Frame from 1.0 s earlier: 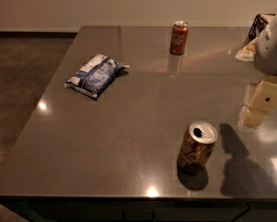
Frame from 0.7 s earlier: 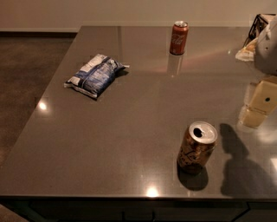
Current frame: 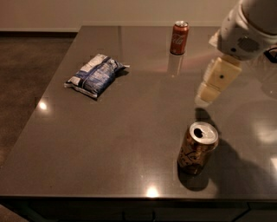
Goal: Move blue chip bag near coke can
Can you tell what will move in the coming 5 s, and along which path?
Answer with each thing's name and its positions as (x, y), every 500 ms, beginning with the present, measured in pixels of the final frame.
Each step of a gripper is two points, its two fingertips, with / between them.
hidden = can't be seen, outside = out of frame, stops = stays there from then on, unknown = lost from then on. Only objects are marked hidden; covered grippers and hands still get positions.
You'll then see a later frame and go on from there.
blue chip bag: (96, 76) (96, 76) (96, 76) (96, 76) (96, 76) (96, 76) (96, 76) (96, 76) (95, 77) (97, 75) (105, 68)
robot gripper with tan fingers: (200, 104)/(210, 42) (161, 89)/(183, 40) (134, 83)/(165, 43) (112, 82)/(151, 47) (90, 81)/(138, 52) (81, 84)/(129, 59) (76, 85)/(122, 63) (75, 85)/(119, 66) (79, 85)/(118, 68) (87, 82)/(116, 69) (98, 72)/(120, 62)

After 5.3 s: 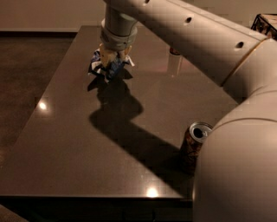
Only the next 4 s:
blue chip bag: (110, 63) (127, 58) (143, 59) (157, 60) (168, 57) (174, 55) (180, 55) (182, 53) (179, 61)
robot gripper with tan fingers: (106, 66)/(122, 58) (123, 60)/(139, 53) (140, 61)/(154, 53) (155, 64)/(166, 56) (165, 62)/(175, 54) (173, 60)/(182, 53) (180, 60)/(187, 53) (181, 59)/(189, 52) (175, 64)/(189, 52)

